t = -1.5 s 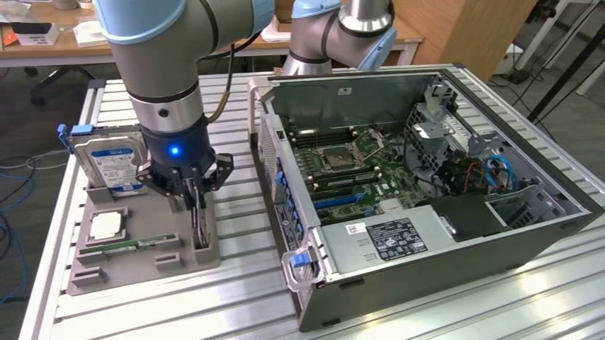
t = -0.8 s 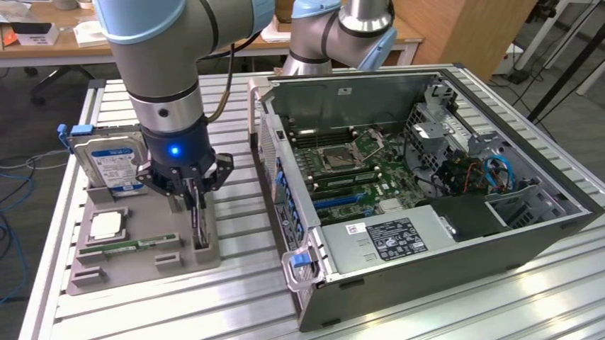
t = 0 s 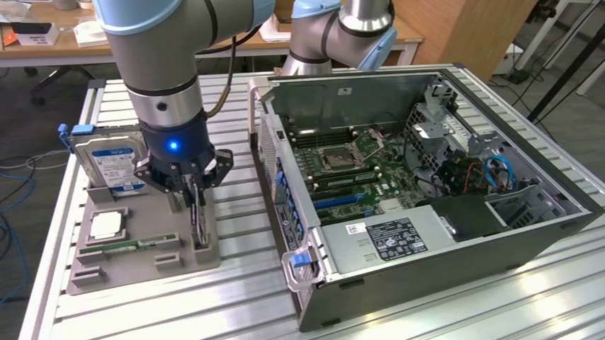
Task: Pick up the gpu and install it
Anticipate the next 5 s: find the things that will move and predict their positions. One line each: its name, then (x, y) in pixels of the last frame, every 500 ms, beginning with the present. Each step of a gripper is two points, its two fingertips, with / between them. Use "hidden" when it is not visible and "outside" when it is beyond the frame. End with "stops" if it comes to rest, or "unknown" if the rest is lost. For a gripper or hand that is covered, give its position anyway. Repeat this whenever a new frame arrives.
graphics card: (198, 210) (198, 210) (198, 209) (197, 207) (197, 205) (196, 202) (195, 198) stops
black two-finger gripper: (189, 206)/(202, 204) (189, 206)/(202, 204) (189, 206)/(202, 204) (188, 205)/(202, 203) (187, 203)/(201, 201) (187, 200)/(201, 198) (186, 197)/(200, 195) stops

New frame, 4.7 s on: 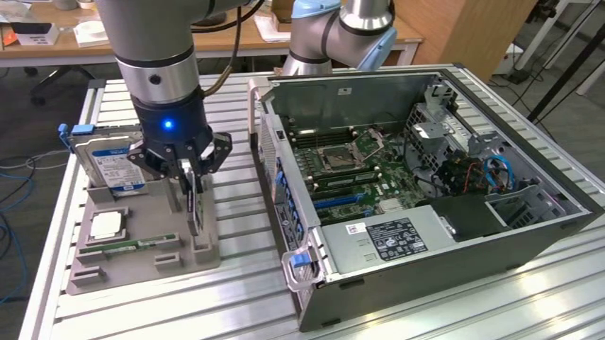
graphics card: (195, 195) (194, 193) (194, 192) (194, 191) (194, 190) (193, 188) (193, 184) (192, 181) (192, 179) (191, 176) (191, 173)
black two-finger gripper: (185, 194)/(199, 192) (185, 192)/(199, 190) (184, 190)/(199, 188) (184, 189)/(199, 187) (184, 188)/(199, 186) (184, 186)/(199, 184) (183, 183)/(198, 181) (182, 179)/(197, 178) (181, 177)/(197, 175) (181, 174)/(196, 173) (180, 171)/(195, 170)

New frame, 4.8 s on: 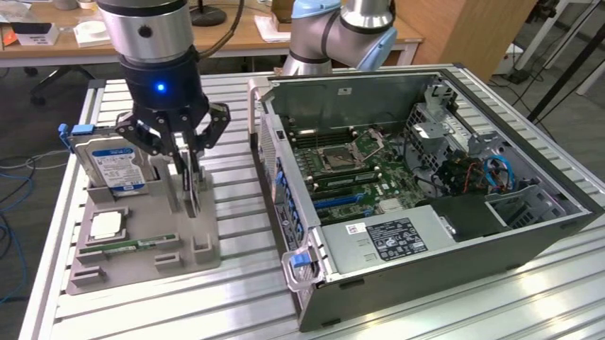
graphics card: (191, 175) (190, 171) (190, 168) (189, 164) (189, 160) (188, 156) (187, 153) (186, 149) (185, 145) (184, 142) (183, 139)
black two-finger gripper: (181, 173)/(196, 171) (179, 169)/(195, 167) (178, 166)/(194, 164) (177, 162)/(194, 160) (177, 158)/(193, 156) (176, 154)/(192, 152) (175, 151)/(192, 149) (174, 147)/(191, 145) (174, 144)/(190, 142) (172, 140)/(190, 138) (171, 137)/(188, 135)

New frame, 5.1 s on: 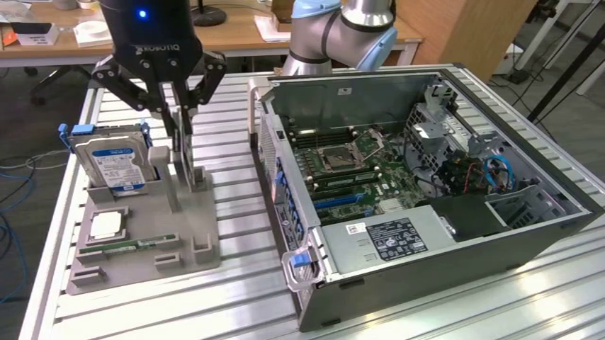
graphics card: (182, 138) (181, 134) (180, 131) (179, 127) (179, 125) (179, 125) (183, 124) (185, 124) (185, 124) (186, 124) (191, 123)
black two-finger gripper: (171, 136)/(188, 134) (170, 132)/(187, 130) (169, 128)/(187, 126) (168, 124)/(186, 122) (167, 122)/(185, 120) (166, 121)/(185, 119) (171, 120)/(189, 118) (174, 120)/(192, 118) (174, 120)/(192, 118) (175, 120)/(192, 118) (179, 120)/(197, 118)

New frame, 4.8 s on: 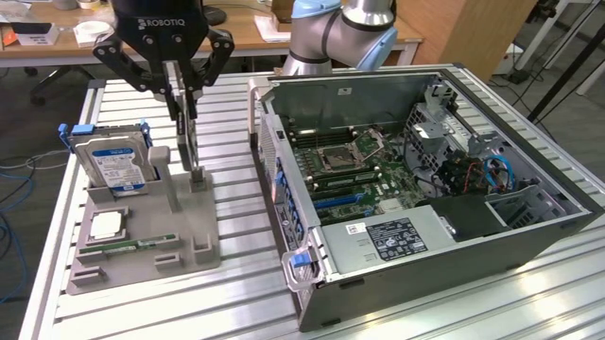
graphics card: (186, 124) (197, 123) (208, 122) (219, 121) (229, 119) (239, 118) (248, 117) (257, 116) (266, 115) stops
black two-finger gripper: (175, 120)/(193, 118) (186, 119)/(204, 117) (197, 118)/(214, 116) (208, 117)/(225, 115) (219, 116)/(236, 114) (229, 114)/(246, 112) (238, 114)/(255, 112) (247, 113)/(264, 111) (255, 111)/(272, 110) stops

